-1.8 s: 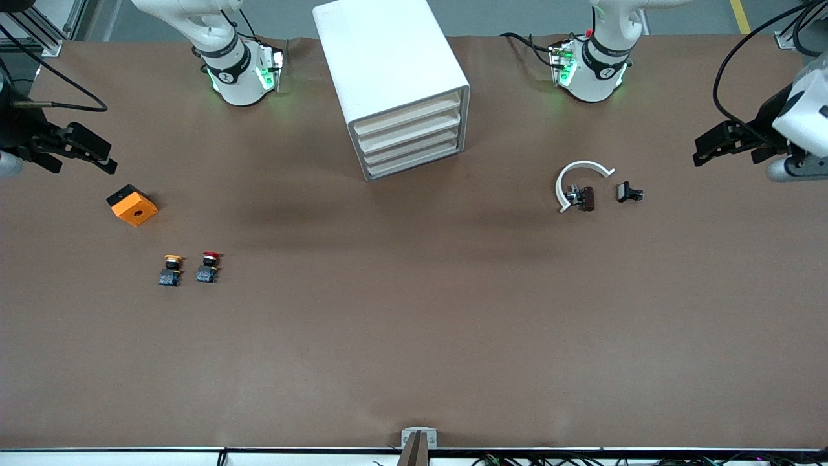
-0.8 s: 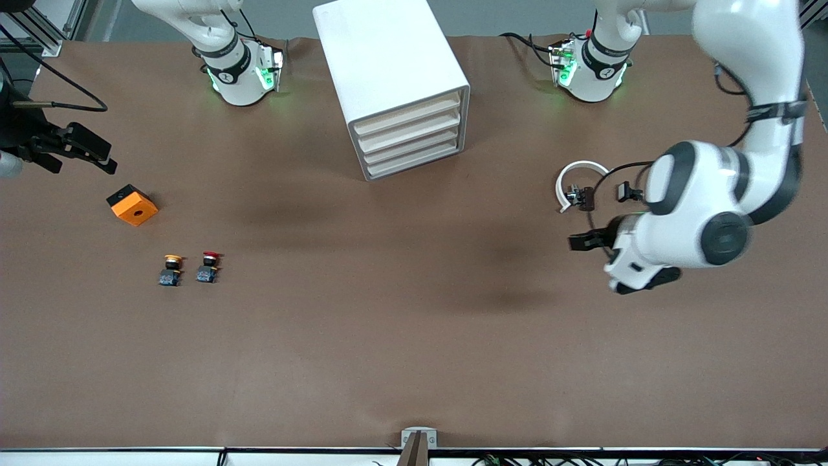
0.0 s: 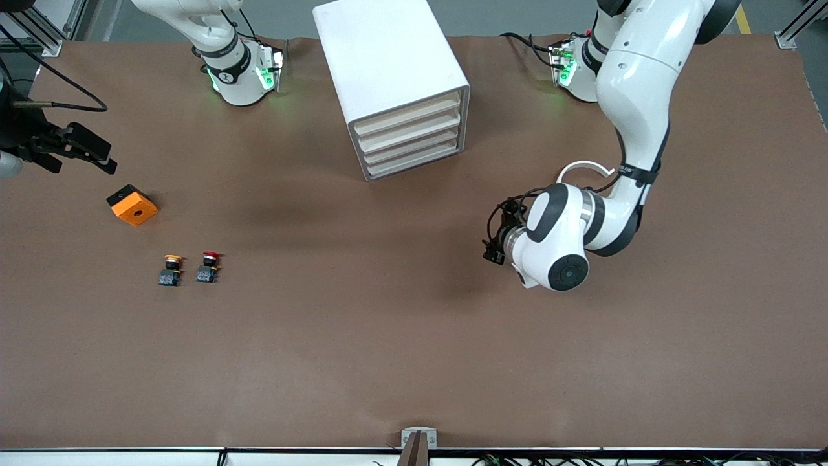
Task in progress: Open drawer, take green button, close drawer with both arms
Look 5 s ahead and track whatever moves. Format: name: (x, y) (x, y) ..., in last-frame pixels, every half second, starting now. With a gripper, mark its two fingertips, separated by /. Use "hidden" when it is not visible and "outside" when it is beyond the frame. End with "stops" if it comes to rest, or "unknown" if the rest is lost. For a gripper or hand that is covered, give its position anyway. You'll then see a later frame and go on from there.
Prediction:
white drawer: (405, 127) (405, 127) (405, 127) (405, 127) (405, 127) (409, 137) (414, 150) (419, 163) stops
robot's left gripper: (484, 240)/(497, 207) (451, 203)/(455, 172) (429, 179)/(427, 151) (422, 166)/(421, 143) (419, 155)/(417, 138) (416, 142)/(416, 138) (424, 161)/(423, 157) (437, 186)/(436, 182) (440, 203)/(438, 185) (460, 238)/(460, 208) (497, 269)/(505, 234)
robot's right gripper: (62, 169)/(113, 170) (62, 169)/(113, 170) (62, 169)/(113, 170) (62, 169)/(113, 170) (61, 169)/(112, 170) (59, 168)/(110, 169) (58, 168)/(110, 169) (59, 169)/(111, 169) (91, 181)/(141, 179) (172, 182)/(218, 188) (299, 156)/(334, 179)

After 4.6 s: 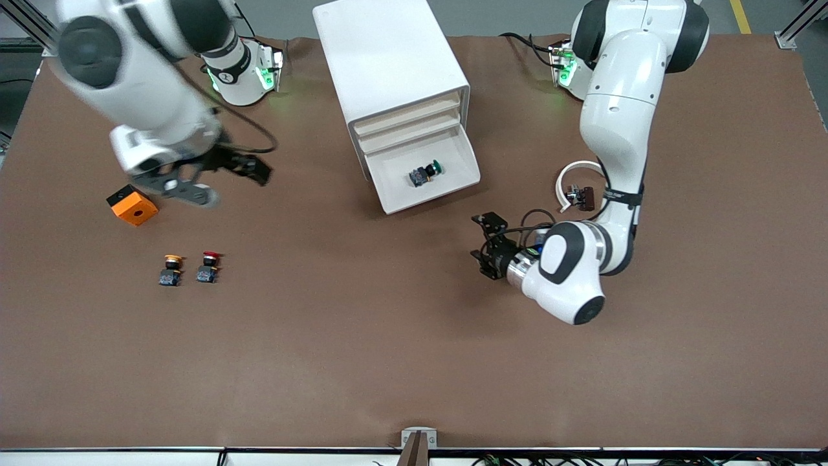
green push button: (424, 172) (424, 172) (424, 172) (424, 172) (424, 172) (424, 172) (423, 173) (395, 187) (316, 202) (257, 225) (236, 243)
robot's left gripper: (472, 250)/(473, 218) (509, 274)/(520, 239) (549, 283)/(571, 252) (558, 287)/(594, 271) (540, 283)/(577, 270) (531, 278)/(567, 266) (530, 277)/(566, 266) (514, 270)/(549, 260) (478, 248)/(512, 241) (450, 217)/(482, 210) (428, 197)/(460, 191)
robot's right gripper: (217, 168)/(261, 181) (326, 157)/(358, 182) (381, 170)/(405, 196) (391, 173)/(414, 198) (397, 168)/(420, 193) (405, 164)/(428, 186) (415, 173)/(425, 183) (392, 179)/(404, 191) (294, 199)/(311, 208) (229, 232)/(247, 235) (219, 256)/(236, 256)

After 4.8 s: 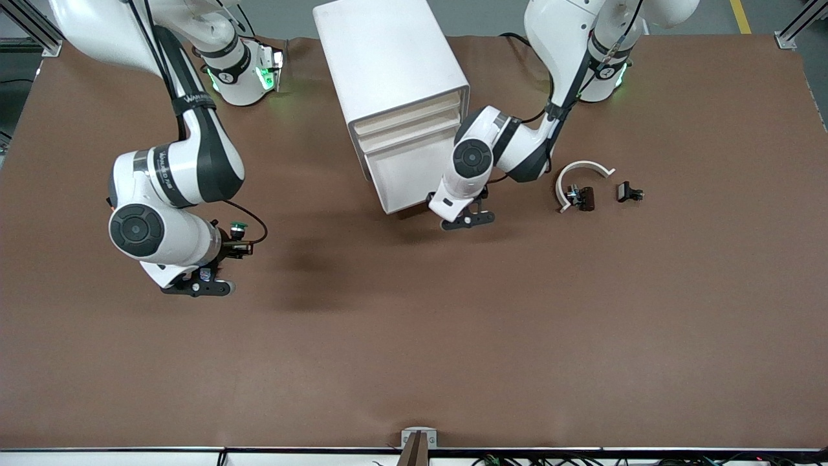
white drawer: (420, 167) (412, 145) (406, 130) stops
green push button: (237, 239) (235, 247) (237, 254) (243, 257) stops
robot's left gripper: (437, 206)/(469, 200) (417, 184)/(448, 178) (405, 167)/(436, 162) (403, 162)/(433, 157) (407, 183)/(438, 176) (456, 250)/(487, 238) (533, 293)/(568, 280) (619, 281)/(657, 265) (687, 238)/(734, 225) (705, 188)/(759, 180) (705, 162)/(758, 156)
robot's right gripper: (225, 250)/(243, 250) (212, 261)/(229, 260) (228, 263)/(244, 262) (234, 268)/(249, 267) (230, 269)/(251, 268) (212, 260)/(247, 259) (202, 241)/(240, 241) (178, 218)/(219, 219) (145, 193)/(190, 195) (97, 166)/(146, 171) (79, 162)/(129, 168)

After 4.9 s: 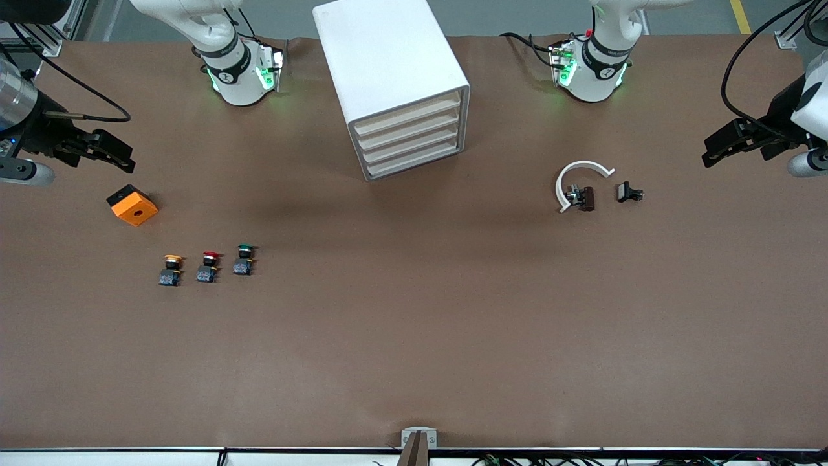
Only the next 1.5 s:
robot's right gripper: (80, 162)/(131, 168) (71, 164)/(122, 171) stops

